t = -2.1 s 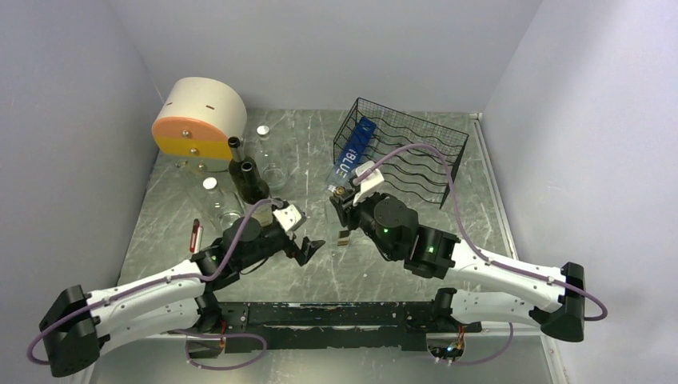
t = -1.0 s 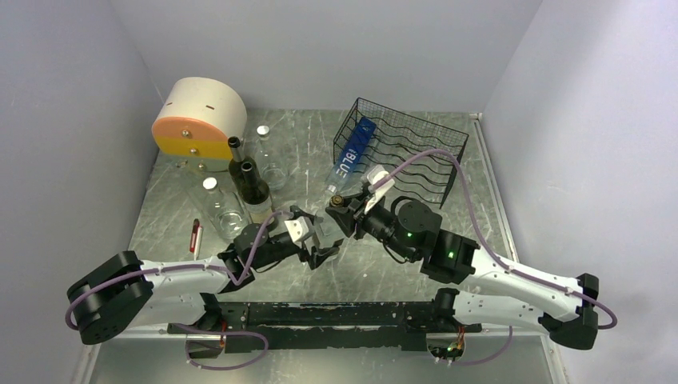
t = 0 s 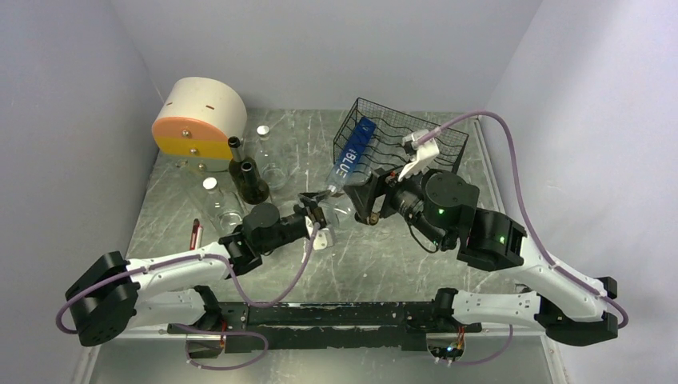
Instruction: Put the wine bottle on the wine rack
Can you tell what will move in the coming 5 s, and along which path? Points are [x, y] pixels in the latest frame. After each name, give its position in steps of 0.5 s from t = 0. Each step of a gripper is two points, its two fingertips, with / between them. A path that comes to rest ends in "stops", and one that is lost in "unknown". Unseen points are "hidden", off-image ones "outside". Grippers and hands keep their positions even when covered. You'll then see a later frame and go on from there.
clear glass bottle with dark cap: [339, 211] [350, 201] [354, 208] [356, 209] [364, 208] [380, 204] [393, 203] [403, 206] [407, 205] [407, 201] [406, 195]
robot's left gripper: [331, 193]/[338, 216] [344, 184]/[343, 202] [351, 187]/[347, 204] [353, 185]/[349, 203] [351, 173]/[352, 201] [325, 171]/[343, 205] [323, 177]/[345, 209] [331, 178]/[355, 199] [334, 192]/[360, 208] stops
robot's right gripper: [346, 185]/[372, 175] [352, 211]/[380, 202] [344, 219]/[371, 211] [346, 222]/[370, 214] [356, 213]/[382, 207] [361, 207]/[387, 203] [381, 219]/[405, 221] [393, 218]/[416, 223] [395, 211]/[417, 218] [394, 206]/[415, 214] [391, 197]/[412, 202]

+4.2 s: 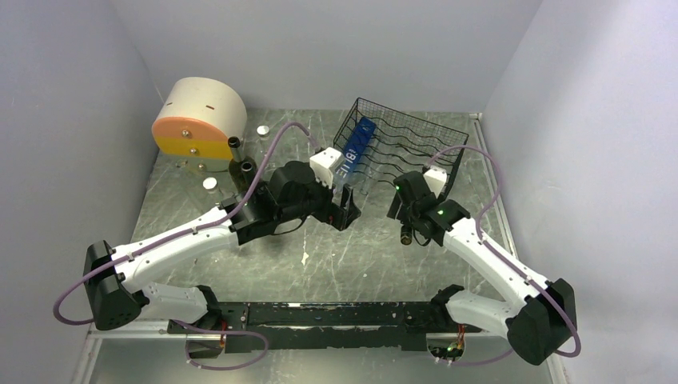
clear glass bottle with dark cap: [408, 204] [406, 198] [405, 193] [404, 188] [404, 185] [406, 180] [409, 174] [411, 170] stops
robot's left gripper: [334, 196]/[360, 212] [334, 198]/[359, 215] [337, 187]/[362, 207] [343, 179]/[368, 200] [343, 179]/[368, 200] [342, 179]/[367, 201] [341, 178]/[366, 200] [337, 179]/[362, 201] stops
robot's right gripper: [396, 209]/[418, 217] [393, 203]/[414, 210] [392, 193]/[412, 198] [393, 186]/[413, 192] [394, 180]/[413, 185] [396, 176]/[415, 182] [390, 168]/[416, 176] [389, 173]/[413, 181] [388, 194]/[404, 199] [394, 198]/[403, 200] [386, 194]/[409, 199]

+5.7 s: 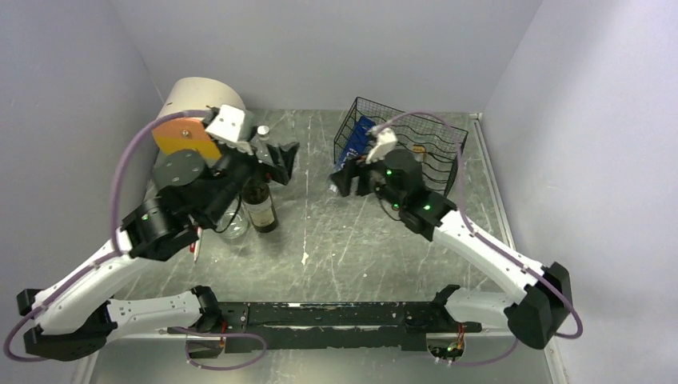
dark wine bottle with beige label: [257, 200] [257, 200] [257, 200] [273, 202] [312, 206] [337, 205] [342, 204] [342, 210] [340, 213] [338, 216] [337, 203]
robot's left gripper: [258, 126]/[297, 141] [191, 119]/[233, 127] [188, 124]/[231, 130] [205, 134]/[247, 142] [267, 171]/[301, 184] [312, 203]/[333, 229] [330, 203]/[349, 228] [344, 203]/[354, 233] [350, 207]/[354, 236] [344, 210]/[349, 239] [337, 188]/[339, 218]
robot's right gripper: [332, 175]/[353, 169] [253, 181]/[274, 167] [239, 176]/[250, 167] [258, 179]/[266, 172] [319, 175]/[329, 170] [339, 167]/[350, 164] [343, 165]/[354, 161] [342, 179]/[351, 172] [341, 184]/[350, 177] [336, 185]/[356, 172] [348, 187]/[371, 174]

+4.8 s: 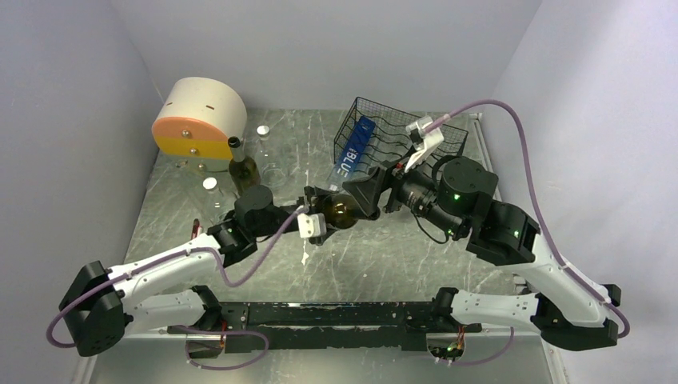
dark wine bottle with beige label: [339, 211] [332, 187] [327, 172] [327, 174] [336, 167] [376, 166] [406, 189] [420, 211] [421, 215] [422, 207] [425, 196]
robot's left gripper: [339, 194]/[343, 224] [335, 172]/[335, 197] [346, 160]/[340, 180] [343, 163]/[335, 184] [338, 158]/[335, 188] [319, 153]/[337, 187] [298, 167]/[327, 183] [303, 172]/[330, 190] [316, 180]/[338, 202] [311, 175]/[333, 199] [306, 173]/[329, 198]
robot's right gripper: [345, 181]/[368, 169] [348, 216]/[369, 203] [348, 225]/[364, 218] [349, 226]/[359, 221] [351, 220]/[361, 216] [376, 206]/[387, 205] [399, 231]/[410, 233] [411, 250]/[420, 253] [412, 249]/[422, 253] [408, 241]/[418, 244] [413, 228]/[422, 231]

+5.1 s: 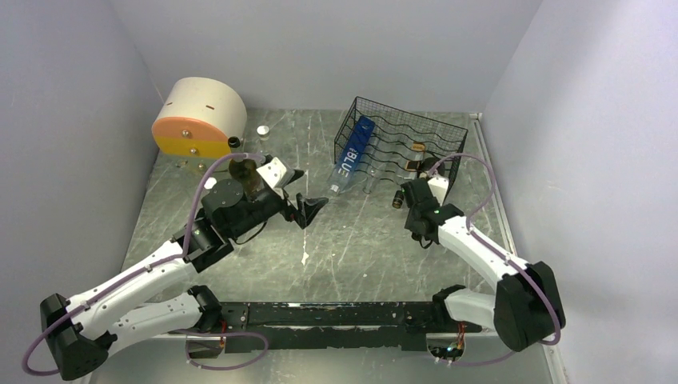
dark wine bottle with beige label: [426, 192] [432, 179] [436, 174] stops
robot's left gripper: [305, 173]/[328, 198] [302, 174]/[325, 199] [302, 175]/[325, 200] [302, 175]/[325, 200] [297, 172]/[322, 195] [297, 172]/[322, 194] [297, 172]/[322, 194] [297, 172]/[322, 194] [297, 172]/[322, 194] [287, 161]/[316, 180] [255, 123]/[291, 141]
robot's right gripper: [415, 223]/[424, 225] [421, 209]/[430, 211] [424, 203]/[433, 205] [425, 193]/[437, 197] [421, 181]/[437, 187] [424, 212]/[432, 216] [427, 208]/[431, 209] [420, 215]/[432, 220] [421, 215]/[429, 218] [415, 185]/[432, 191] [352, 175]/[369, 174]

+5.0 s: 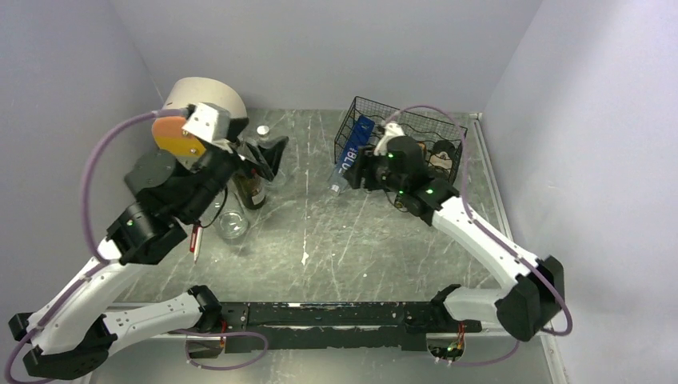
olive green wine bottle: [246, 178] [246, 178] [249, 180] [265, 187] [282, 194] [298, 201] [315, 207] [322, 215] [323, 223] [326, 216] [328, 200]
robot's left gripper: [250, 119]/[287, 136] [203, 107]/[245, 123] [193, 112]/[237, 126] [200, 120]/[243, 133] [207, 133]/[247, 145] [258, 178]/[289, 195] [311, 204]/[328, 230] [323, 203]/[336, 234] [329, 215]/[336, 242] [331, 208]/[333, 236] [333, 187]/[331, 210]
robot's right gripper: [344, 174]/[360, 172] [258, 149]/[273, 141] [228, 159]/[241, 148] [226, 151]/[231, 146] [253, 168]/[259, 161] [307, 168]/[314, 163] [324, 170]/[331, 166] [321, 185]/[327, 178] [319, 194]/[332, 180] [340, 201]/[358, 189] [359, 225]/[377, 216]

